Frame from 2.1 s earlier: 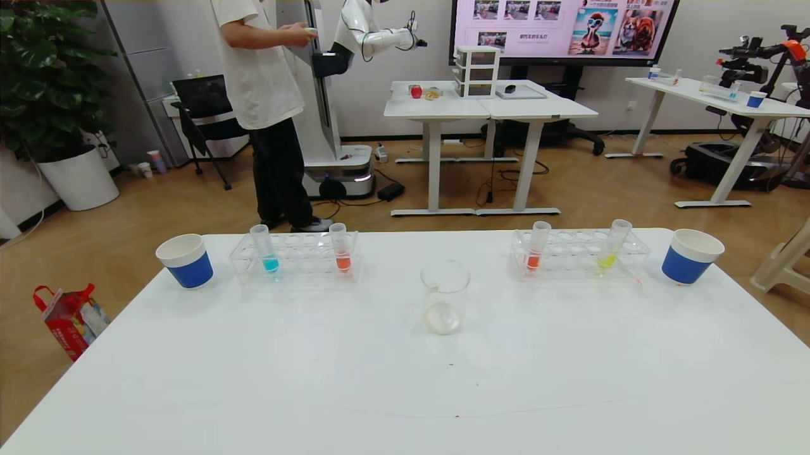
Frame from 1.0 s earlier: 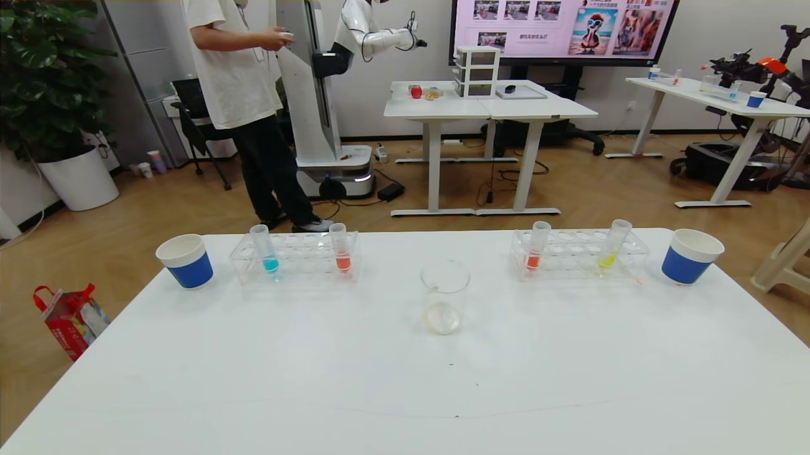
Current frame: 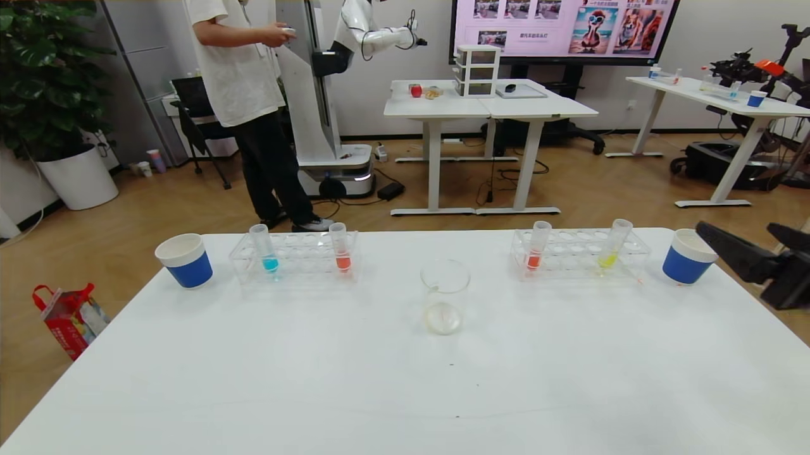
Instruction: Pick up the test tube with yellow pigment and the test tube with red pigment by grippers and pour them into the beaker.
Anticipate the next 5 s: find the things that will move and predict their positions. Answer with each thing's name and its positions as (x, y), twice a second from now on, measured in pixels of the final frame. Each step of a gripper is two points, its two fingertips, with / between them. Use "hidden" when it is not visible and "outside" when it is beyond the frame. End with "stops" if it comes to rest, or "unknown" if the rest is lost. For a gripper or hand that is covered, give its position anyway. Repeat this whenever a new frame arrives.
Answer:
test tube with yellow pigment: (613, 248) (613, 248) (613, 248) (613, 248) (614, 247) (615, 247) (622, 229) (630, 211) (577, 194) (513, 185) (484, 207)
robot's right gripper: (705, 217)/(771, 222) (643, 209)/(700, 215) (606, 229)/(656, 231) (595, 223)/(642, 224) (594, 222)/(637, 222) (609, 220)/(621, 220) (613, 208)/(626, 208) (623, 183)/(636, 182) (570, 161)/(583, 156) (487, 164)/(499, 151) (455, 198)/(462, 180)

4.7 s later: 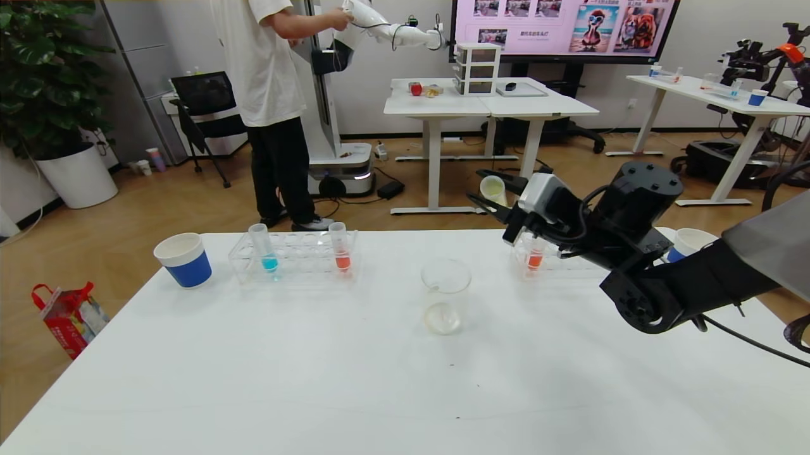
test tube with yellow pigment: (495, 195) (475, 217) (466, 230) (465, 229) (465, 229) (461, 229) (457, 230) (455, 226) (473, 199) (504, 185) (527, 203)
robot's right gripper: (468, 185)/(478, 169) (449, 214)/(454, 196) (438, 232)/(441, 215) (435, 232)/(437, 217) (438, 234)/(439, 220) (438, 230)/(438, 218) (434, 237)/(432, 227) (431, 236)/(429, 226) (447, 185)/(450, 167) (488, 144)/(503, 133) (504, 180)/(519, 177)

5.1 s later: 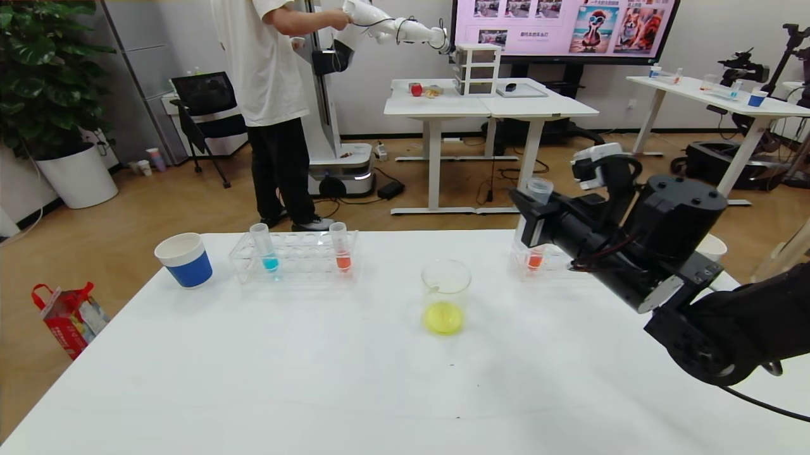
test tube with yellow pigment: (532, 212) (656, 206) (721, 203) (714, 220) (704, 233) (688, 245) (681, 250) stops
robot's right gripper: (518, 185)/(533, 182) (640, 176)/(655, 175) (716, 171)/(733, 171) (703, 193)/(719, 193) (696, 208)/(712, 208) (672, 206)/(728, 207) (614, 172)/(667, 167) (599, 139)/(659, 131) (781, 42)/outside outside outside

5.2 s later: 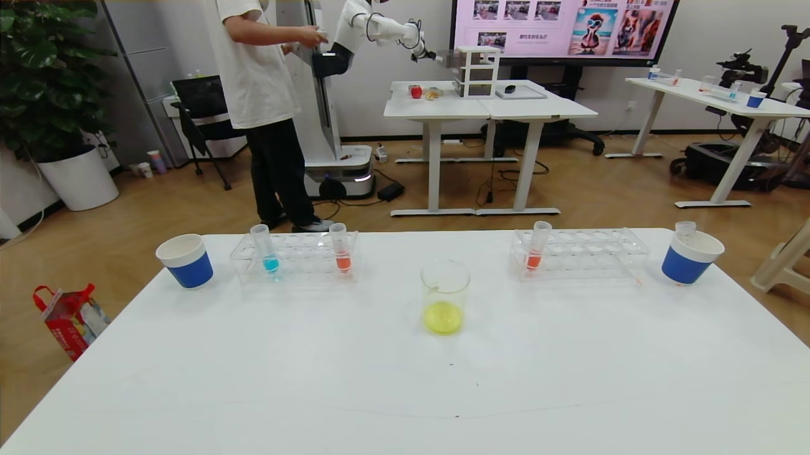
robot's left gripper: outside outside outside outside outside (19, 310)/(117, 319) (173, 228)/(248, 228) (286, 241)/(347, 242) (309, 240)/(364, 240) (319, 224)/(369, 223) (321, 227)/(370, 226)
robot's right gripper: outside (530, 238)/outside outside stops

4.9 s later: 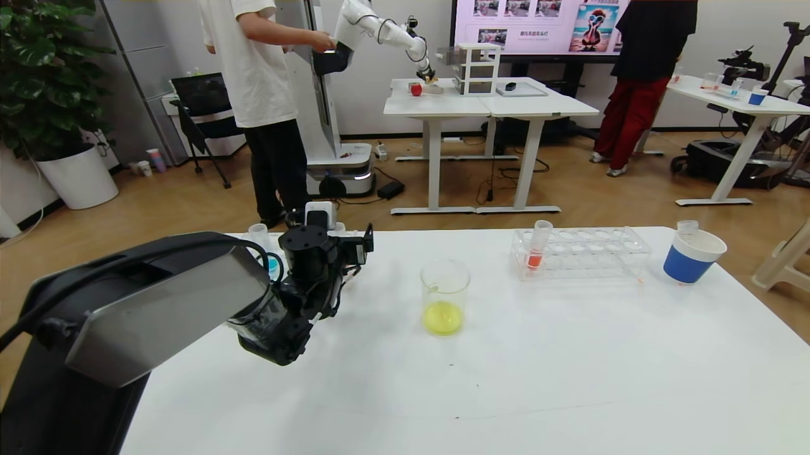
test tube with red pigment: (340, 250) (340, 250) (340, 247) (338, 219) (362, 200) (402, 203) (428, 229) (430, 236) (430, 235) stops
robot's left gripper: (321, 227)/(370, 227) (339, 226)/(350, 226) (338, 224)/(352, 224) (331, 192)/(346, 192) (361, 170)/(375, 173) (430, 179)/(443, 192) (458, 214)/(465, 232) (460, 221)/(464, 239) (460, 217)/(462, 234) (460, 231)/(459, 246) (453, 235)/(452, 249)

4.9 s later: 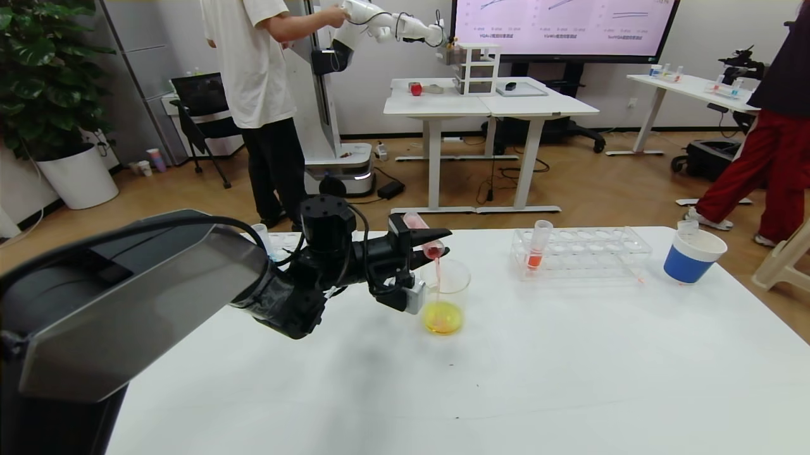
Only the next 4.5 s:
test tube with red pigment: (424, 235) (422, 229) (425, 221) (422, 214) (398, 184) (349, 181) (301, 184) (258, 196) (216, 209) (174, 223)
robot's left gripper: (454, 236)/(453, 249) (453, 232)/(450, 245) (458, 227)/(453, 239) (453, 217)/(450, 231) (423, 162)/(431, 179) (342, 152)/(358, 153) (299, 161)/(315, 159) (188, 157)/(204, 154) (150, 178)/(166, 175) (164, 199)/(179, 196)

